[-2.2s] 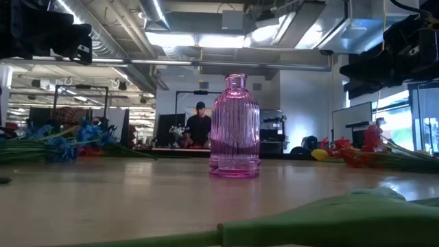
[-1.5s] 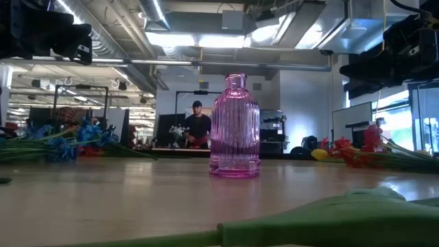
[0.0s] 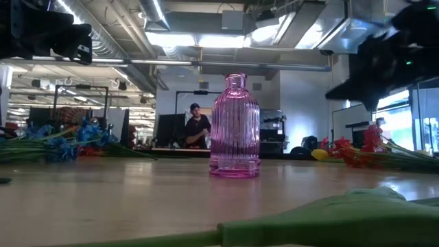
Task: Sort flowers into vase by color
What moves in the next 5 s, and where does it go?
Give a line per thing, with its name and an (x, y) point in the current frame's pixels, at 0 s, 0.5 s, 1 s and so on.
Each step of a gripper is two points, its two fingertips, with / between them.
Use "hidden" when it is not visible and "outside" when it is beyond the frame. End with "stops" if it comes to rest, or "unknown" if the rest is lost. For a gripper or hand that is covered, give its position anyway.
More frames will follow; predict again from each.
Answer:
red flower bunch: (385, 153) (385, 153) (386, 153) (386, 155) (344, 122) (280, 58) (237, 21) (230, 32) (222, 37) (213, 36) (213, 36)
robot's right gripper: (327, 95)/(327, 95) (392, 129)/(399, 128) (413, 162)/(428, 157) (421, 156)/(434, 152) (358, 133)/(359, 133) outside outside outside (297, 6)/(299, 19) (346, 107)/(356, 99) (358, 143)/(373, 137)

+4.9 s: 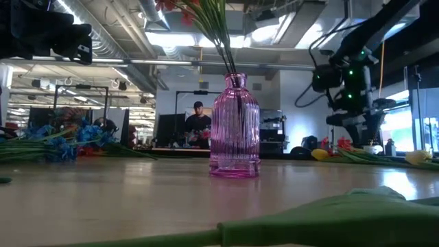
red flower bunch: (357, 151) (357, 152) (355, 153) (332, 116) (326, 136) (311, 109) (293, 66) (275, 24) (265, 19) (257, 23) (250, 28)
robot's left gripper: (88, 29)/(71, 21) (88, 29)/(71, 21) (89, 30)/(74, 22) (89, 30)/(74, 23) (90, 30)/(75, 23) (90, 30)/(75, 23) (90, 30)/(75, 23) (90, 31)/(75, 23) (90, 31)/(75, 23) (90, 31)/(75, 23) (86, 18)/(69, 8)
robot's right gripper: (359, 140)/(374, 135) (368, 159)/(381, 150) (370, 157)/(371, 156) (330, 109)/(330, 109) (335, 142)/(337, 142) (317, 147)/(329, 148) (306, 154)/(308, 154) (265, 16)/(265, 17) outside outside outside

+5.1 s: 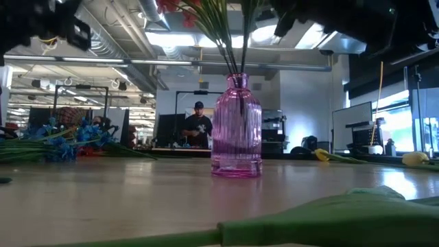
pink ribbed glass vase: (237, 130) (250, 131) (241, 132) stops
red flower bunch: (248, 29) (248, 39) (241, 44) stops
robot's left gripper: outside outside (120, 27)/(112, 17) (130, 97)/(134, 94) (126, 132)/(133, 129) (128, 137)/(139, 135) (138, 140)/(138, 143) (132, 156)/(129, 160) (135, 138)/(135, 138) (144, 148)/(144, 148) (134, 146)/(136, 149)
robot's right gripper: outside (234, 17)/(234, 19) (247, 5)/(246, 19) outside outside outside outside/(284, 5) outside/(285, 5) outside/(284, 4) outside/(285, 6) outside/(285, 12)

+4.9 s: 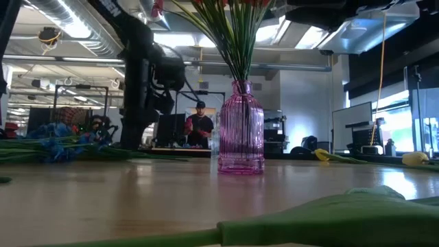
red flower bunch: (107, 149) (107, 149) (107, 149) (107, 149) (102, 115) (103, 46) (119, 15) hidden hidden hidden hidden
robot's left gripper: (133, 147)/(134, 149) (125, 153)/(127, 156) (126, 147)/(127, 149) (131, 157)/(132, 158) (141, 127)/(141, 128) (123, 26)/(123, 26) outside outside outside outside outside
robot's right gripper: outside/(285, 11) outside/(286, 15) outside/(287, 15) (285, 4)/(287, 20) outside/(288, 9) outside outside outside outside outside outside

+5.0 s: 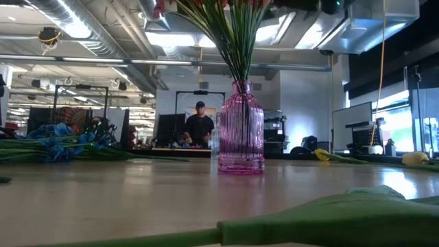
red flower bunch: hidden hidden hidden hidden hidden hidden hidden (307, 14) (294, 21) (272, 23) (254, 26)
robot's left gripper: outside outside outside outside outside outside outside (136, 27)/(126, 13) (147, 64)/(143, 56) (177, 68)/(177, 61) (184, 59)/(183, 53)

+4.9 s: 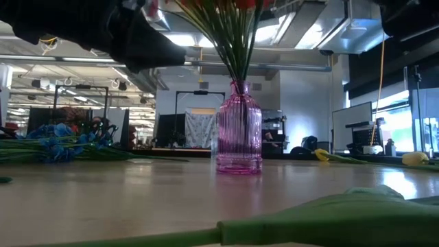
red flower bunch: (255, 24) (248, 35) (243, 46) (241, 48) (251, 47) (257, 47) (261, 47) stops
robot's left gripper: (183, 60)/(183, 54) (186, 61)/(187, 56) (182, 56)/(183, 50) (157, 51)/(157, 43) (157, 61)/(160, 52) (163, 46)/(165, 33) (167, 26)/(168, 11) (171, 32)/(171, 17) (170, 36)/(170, 21) (170, 37)/(170, 22) (166, 29)/(168, 13)
robot's right gripper: outside outside (218, 31)/(219, 32) (218, 29)/(225, 40) (229, 3)/(238, 23) outside outside (305, 75)/(319, 80) (323, 145)/(336, 143) (326, 157)/(338, 155) (334, 157)/(336, 157)

